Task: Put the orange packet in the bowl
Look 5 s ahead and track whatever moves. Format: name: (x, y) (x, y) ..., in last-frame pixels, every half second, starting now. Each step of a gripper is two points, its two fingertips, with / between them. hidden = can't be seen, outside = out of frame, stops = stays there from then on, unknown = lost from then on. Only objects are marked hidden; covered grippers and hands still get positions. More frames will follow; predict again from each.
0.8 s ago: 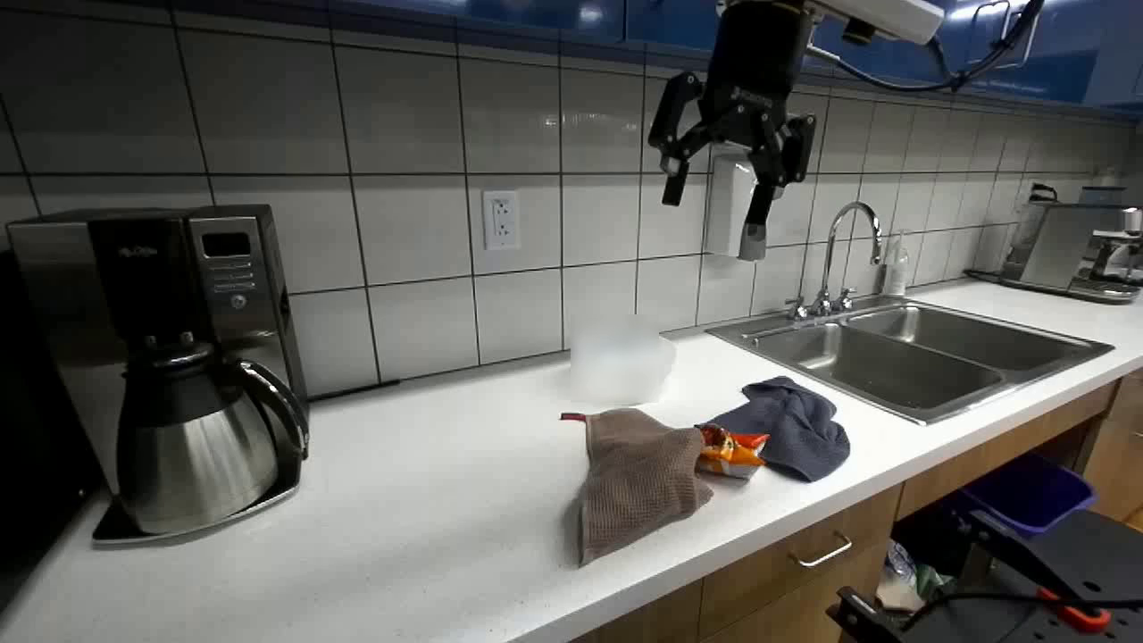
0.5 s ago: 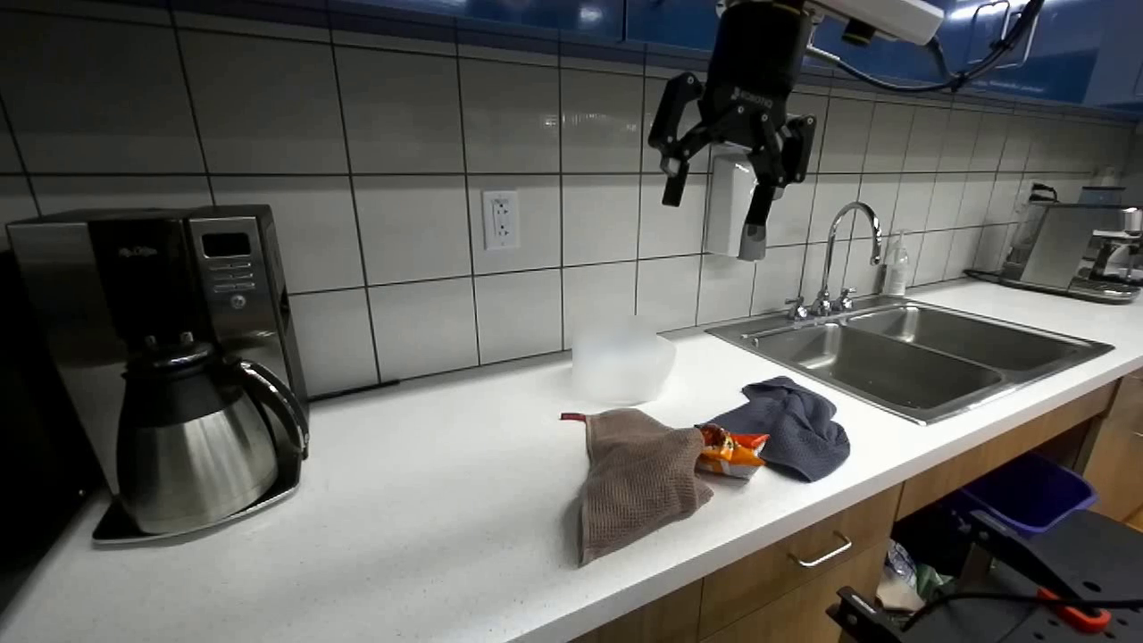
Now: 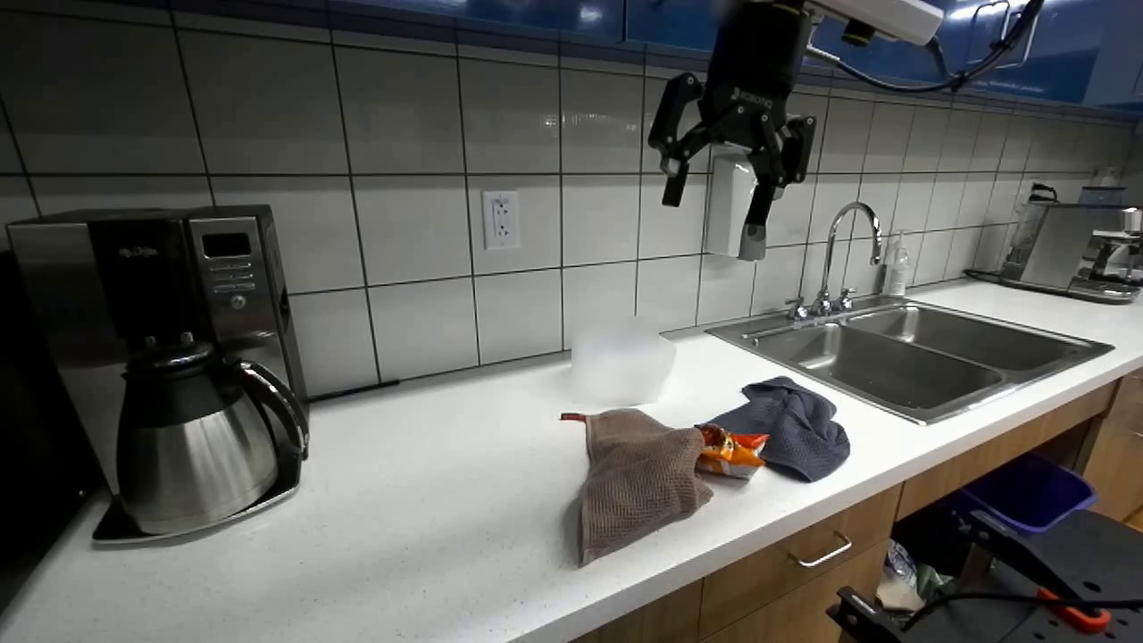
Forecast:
orange snack packet: (729, 452) (729, 452) (729, 452) (729, 452) (729, 452) (729, 452) (729, 452) (729, 452) (729, 452) (732, 450) (726, 425)
gripper: (750, 224)/(675, 207) (760, 233)/(689, 220) (809, 286)/(756, 281) (781, 333)/(733, 336) (735, 362)/(691, 369) (733, 384)/(694, 396) (744, 397)/(708, 414) (750, 417)/(710, 434) (745, 425)/(709, 439) (735, 436)/(724, 441) (732, 440)/(732, 440)

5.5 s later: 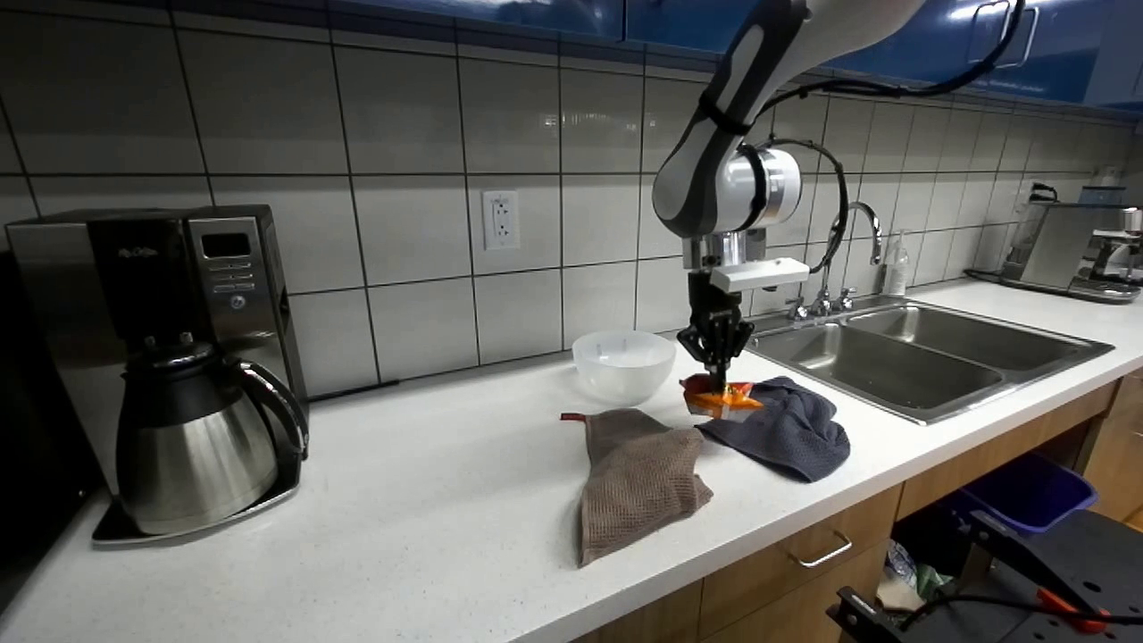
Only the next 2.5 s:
orange snack packet: (718, 397) (692, 374) (666, 352) (645, 342) (637, 357) (628, 372)
gripper: (719, 388)/(719, 388) (689, 340)/(689, 340) (660, 325)/(660, 325) (644, 336)/(644, 336) (627, 330)/(626, 330) (640, 331)/(617, 335)

